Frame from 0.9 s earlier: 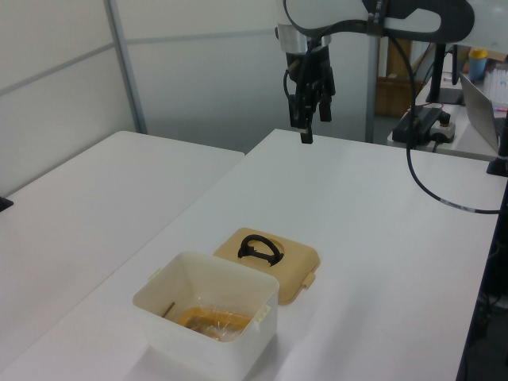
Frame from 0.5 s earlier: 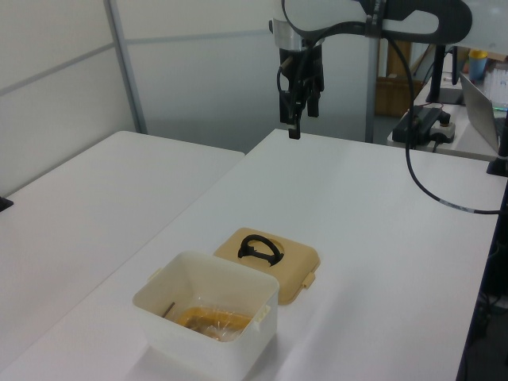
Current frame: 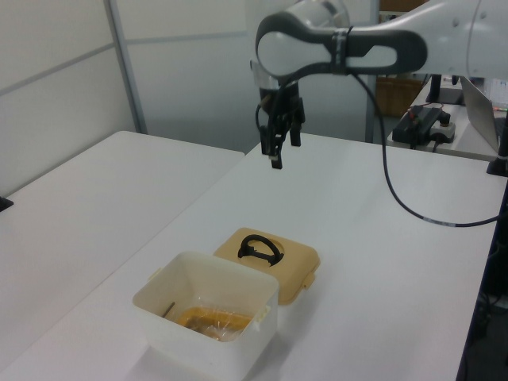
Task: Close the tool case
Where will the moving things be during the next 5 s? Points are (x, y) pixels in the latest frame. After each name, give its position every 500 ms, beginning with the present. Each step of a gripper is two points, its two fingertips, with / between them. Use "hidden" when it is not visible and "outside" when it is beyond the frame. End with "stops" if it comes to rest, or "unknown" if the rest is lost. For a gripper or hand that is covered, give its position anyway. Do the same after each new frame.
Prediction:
tan lid with black handle: (264, 264) (264, 264) (264, 264) (264, 264) (264, 264) (264, 264) (264, 264) (263, 256) (256, 227) (252, 210) (232, 234)
gripper: (296, 148)/(278, 169) (282, 177)/(265, 199) (274, 200)/(257, 224) (279, 211)/(265, 233) (280, 214)/(266, 237) (275, 228)/(262, 251) (267, 240)/(262, 247) (264, 237)/(262, 240) (260, 206)/(258, 208) (259, 185)/(256, 187) (240, 206)/(237, 209)

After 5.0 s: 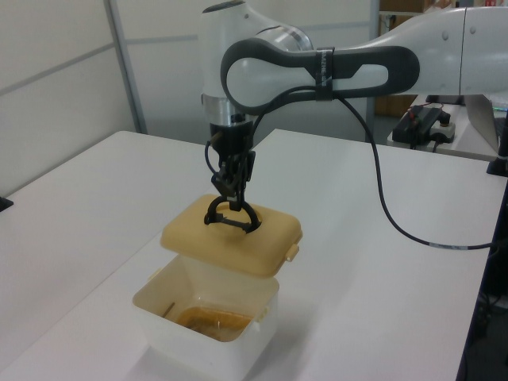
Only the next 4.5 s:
tan lid with black handle: (232, 234) (220, 265) (213, 276) (211, 287) (210, 291) stops
gripper: (240, 206)/(237, 209) (226, 234)/(224, 237) (218, 247)/(216, 250) (214, 259)/(211, 262) (212, 264)/(207, 272) (216, 260)/(199, 282) (216, 237)/(189, 267) (240, 206)/(213, 233) (282, 165)/(260, 189) (292, 156)/(271, 178)

